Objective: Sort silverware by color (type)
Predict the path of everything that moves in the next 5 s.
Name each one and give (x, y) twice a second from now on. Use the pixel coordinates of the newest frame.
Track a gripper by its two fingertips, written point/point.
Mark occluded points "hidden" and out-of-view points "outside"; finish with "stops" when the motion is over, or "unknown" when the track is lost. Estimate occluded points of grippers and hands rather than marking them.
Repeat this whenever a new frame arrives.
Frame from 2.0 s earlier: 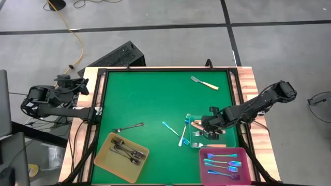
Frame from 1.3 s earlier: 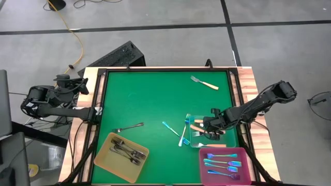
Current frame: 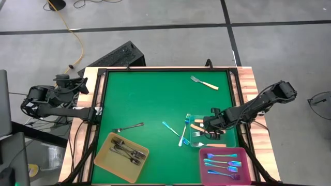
robot's right gripper: (209, 128)/(209, 124) (209, 128)/(209, 124) (207, 129)/(207, 124) (204, 126)/(203, 121) (198, 122)/(197, 116) (180, 114)/(180, 109) (182, 115)/(183, 110) (185, 113)/(186, 109) (188, 115)/(189, 111) (188, 117)/(188, 113) (189, 118)/(189, 114)

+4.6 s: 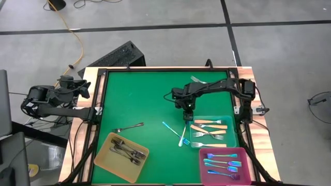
iridescent teal fork: (184, 130) (180, 127) (175, 125) (173, 121) (175, 116) (176, 110) (177, 108) (177, 108) (177, 107) (178, 107) (174, 101)
robot's right gripper: (188, 117)/(188, 113) (189, 117)/(189, 115) (187, 116)/(187, 116) (178, 103)/(178, 102) (184, 95)/(184, 95) (187, 95)/(188, 94) (183, 99)/(184, 94) (179, 109)/(177, 104) (181, 108)/(180, 103) (180, 106)/(180, 106) (177, 102)/(177, 102)

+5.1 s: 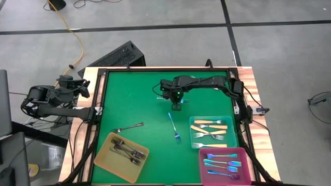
iridescent teal fork: (173, 100) (165, 92) (162, 93) (163, 103) (166, 114) (169, 125) (177, 132) (191, 133) (205, 134) (208, 135) (208, 136)
robot's left gripper: (85, 80)/(90, 81) (85, 80)/(90, 82) (85, 80)/(89, 81) (86, 82)/(91, 83) (85, 81)/(90, 82) (85, 81)/(90, 82) (86, 81)/(90, 83) (86, 82)/(91, 83) (90, 88)/(94, 89) stops
robot's right gripper: (175, 101)/(175, 100) (165, 92)/(165, 92) (163, 94)/(163, 94) (164, 104)/(164, 104) (164, 113)/(164, 112) (169, 125)/(169, 124) (181, 138)/(181, 137) (193, 139)/(193, 139) (208, 136)/(208, 135) stops

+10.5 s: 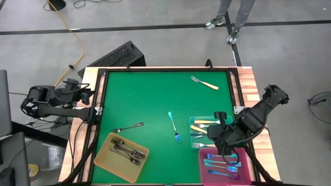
iridescent teal fork: (209, 135) (214, 138) (216, 141) (220, 150) (225, 160) (224, 163) (222, 165) (220, 164) stops
robot's left gripper: (91, 90)/(95, 92) (91, 90)/(95, 92) (91, 90)/(95, 92) (91, 90)/(95, 92) (91, 90)/(95, 92) (91, 90)/(95, 92) (91, 90)/(95, 92) (91, 90)/(95, 92) (91, 90)/(95, 92) (94, 88)/(97, 89) (101, 90)/(101, 96)
robot's right gripper: (212, 135)/(212, 134) (215, 138)/(215, 137) (218, 141)/(218, 140) (228, 150)/(228, 149) (230, 162)/(230, 161) (229, 167)/(229, 166) (227, 168)/(227, 167) (222, 165)/(222, 164) (223, 165)/(223, 165) (228, 167)/(228, 166) (224, 164)/(224, 164)

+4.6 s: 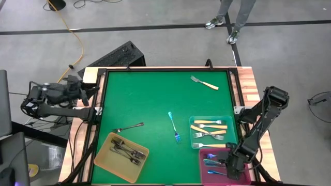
robot's left gripper: (97, 85)/(99, 88) (100, 91)/(100, 97) (87, 89)/(85, 94) (98, 92)/(97, 96) (100, 91)/(100, 95) (100, 88)/(99, 91) stops
robot's right gripper: (227, 167)/(227, 166) (224, 163)/(224, 163) (225, 161)/(225, 160) (226, 162)/(226, 161) (226, 161)/(226, 160) (226, 162)/(226, 159) (227, 169)/(227, 163) (228, 170)/(228, 164) (222, 165)/(222, 159) (205, 157)/(205, 151) (173, 126)/(174, 120)

